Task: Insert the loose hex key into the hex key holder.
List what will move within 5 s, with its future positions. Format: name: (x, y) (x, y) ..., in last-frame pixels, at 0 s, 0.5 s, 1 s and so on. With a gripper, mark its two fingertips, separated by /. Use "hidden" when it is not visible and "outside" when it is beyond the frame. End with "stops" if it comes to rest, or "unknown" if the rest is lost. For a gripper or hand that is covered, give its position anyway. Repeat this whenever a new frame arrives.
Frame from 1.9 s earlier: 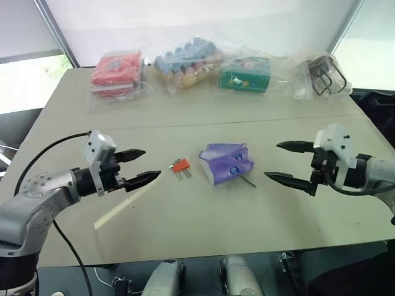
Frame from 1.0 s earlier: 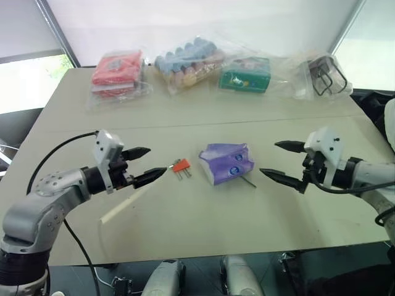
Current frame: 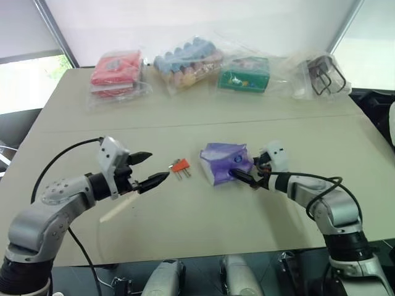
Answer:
purple tissue pack: (226, 163) (226, 159) (306, 119) (337, 125) (355, 142) (366, 152) (365, 152) (365, 151) (362, 149) stops
orange hex key holder: (181, 167) (181, 167) (181, 167) (181, 167) (181, 167) (180, 167) (178, 168) (176, 168) (173, 170) (170, 171) (172, 159)
left gripper: (153, 154)/(170, 173) (151, 154)/(169, 173) (154, 152)/(171, 170) (155, 152)/(172, 171) (155, 152)/(173, 172) (153, 153)/(171, 172) (145, 155)/(164, 174) (137, 158)/(157, 176) (135, 160)/(154, 178) (135, 160)/(155, 179) (139, 150)/(158, 169)
right gripper: (229, 171)/(244, 157) (238, 163)/(243, 160) (298, 135)/(306, 127) (301, 118)/(317, 110) (289, 103)/(314, 96) (241, 115)/(267, 105) (217, 139)/(234, 124) (192, 164)/(200, 142) (178, 177)/(183, 154) (174, 179)/(178, 159) (176, 163)/(179, 152)

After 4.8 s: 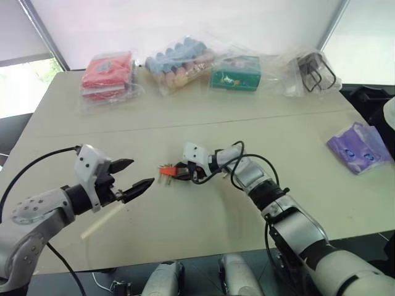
orange hex key holder: (168, 173) (178, 138) (183, 119) (182, 123) (182, 126) (184, 127) (184, 128) (184, 127) (184, 126) (186, 124) (191, 118)
metal hex key: (238, 179) (238, 179) (238, 179) (238, 179) (238, 179) (238, 179) (241, 179) (242, 179) (241, 177) (231, 136) (208, 75)
left gripper: (135, 160)/(155, 179) (145, 136)/(164, 154) (162, 118)/(177, 137) (181, 114)/(193, 131) (183, 122)/(191, 127) (186, 124)/(192, 128) (186, 126)/(193, 129) (186, 125)/(192, 129) (186, 125)/(192, 128) (188, 122)/(195, 125) (193, 115)/(199, 119)
right gripper: (171, 176)/(174, 166) (184, 143)/(185, 131) (192, 125)/(191, 111) (191, 128)/(190, 114) (189, 130)/(189, 116) (190, 140)/(189, 111) (224, 166)/(231, 140) (231, 178)/(241, 158) (231, 177)/(239, 165) (225, 126)/(228, 124) (206, 61)/(209, 58)

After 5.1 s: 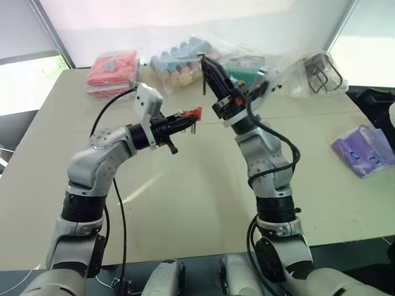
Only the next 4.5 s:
orange hex key holder: (191, 117) (191, 115) (191, 115) (192, 115) (192, 112) (197, 112) (219, 127) (233, 162) (225, 168) (226, 168)
metal hex key: (203, 73) (200, 82) (199, 87) (200, 89) (200, 101) (204, 116) (226, 130) (240, 165) (229, 170) (231, 170)
left gripper: (193, 114)/(199, 118) (193, 112)/(199, 116) (193, 112)/(199, 115) (194, 112)/(200, 115) (194, 109)/(200, 113) (198, 109)/(204, 113) (221, 124)/(227, 127) (235, 158)/(240, 160) (232, 162)/(239, 166) (192, 143)/(204, 162)
right gripper: (201, 59)/(204, 56) (198, 69)/(201, 67) (196, 74)/(199, 72) (198, 76)/(202, 74) (196, 87)/(204, 82) (197, 106)/(217, 95) (241, 125)/(265, 114) (256, 138)/(281, 128) (256, 136)/(282, 125) (258, 155)/(278, 134)

